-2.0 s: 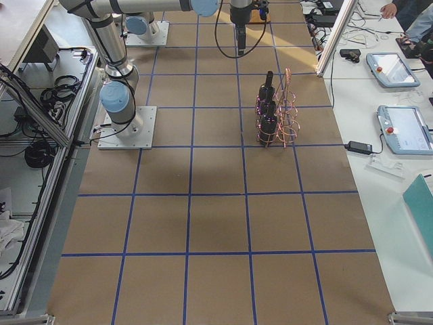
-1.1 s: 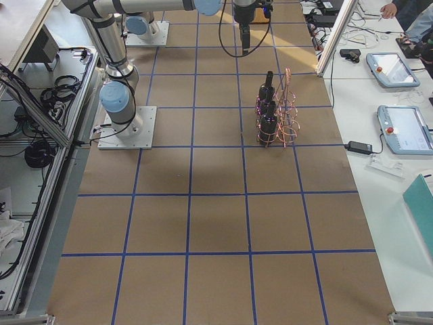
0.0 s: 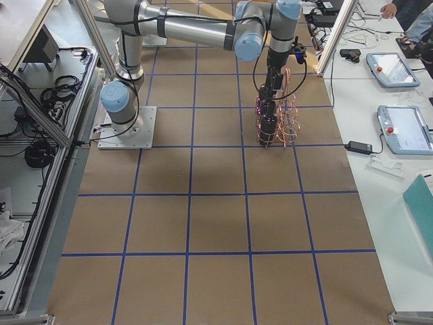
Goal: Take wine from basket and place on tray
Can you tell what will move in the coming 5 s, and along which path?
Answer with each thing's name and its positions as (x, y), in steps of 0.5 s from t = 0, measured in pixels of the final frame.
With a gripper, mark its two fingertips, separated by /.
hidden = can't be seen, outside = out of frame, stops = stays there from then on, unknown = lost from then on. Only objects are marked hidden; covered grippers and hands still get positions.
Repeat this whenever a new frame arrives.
dark wine bottle: (267, 111) (267, 111) (267, 111) (267, 111) (267, 111) (262, 103) (256, 92) (249, 82) (243, 71) (240, 57) (236, 46)
robot's right gripper: (269, 79)/(273, 93) (272, 86)/(275, 99) (271, 88)/(274, 101) (271, 90)/(273, 100) (271, 94)/(272, 99) (272, 88)/(273, 93) (264, 65)/(266, 70) (250, 58)/(251, 63) (243, 50)/(243, 55) (243, 38)/(241, 41) (236, 27)/(234, 31)

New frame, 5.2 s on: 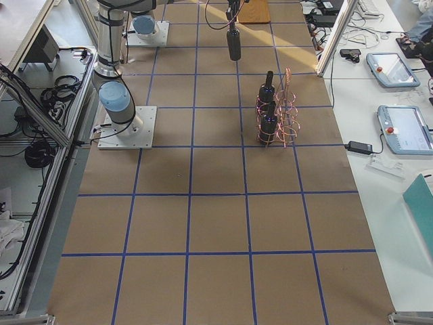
robot's left gripper: outside outside outside outside outside outside outside outside (233, 2)/(233, 10) (235, 14)/(234, 23) (234, 19)/(233, 26)
robot's right gripper: (234, 24)/(232, 28) (234, 20)/(232, 23) (231, 21)/(228, 24) (229, 21)/(226, 24) (229, 19)/(225, 24) (230, 11)/(225, 19) (232, 24)/(230, 34) (234, 39)/(236, 53) (233, 43)/(236, 57) (239, 39)/(237, 53) (240, 38)/(238, 52)

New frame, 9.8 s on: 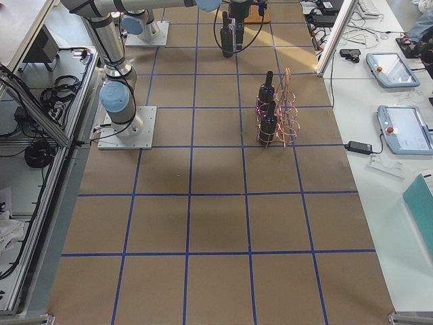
dark wine bottle: (227, 39) (228, 39) (228, 39) (229, 39) (229, 39) (230, 36) (232, 32) (234, 27) hidden hidden hidden
robot's left gripper: (230, 23)/(230, 25) (232, 22)/(232, 23) (232, 17)/(232, 24) (231, 17)/(230, 24) (231, 19)/(230, 23) (231, 19)/(231, 23) (231, 20)/(231, 23) (235, 10)/(235, 13) outside outside outside

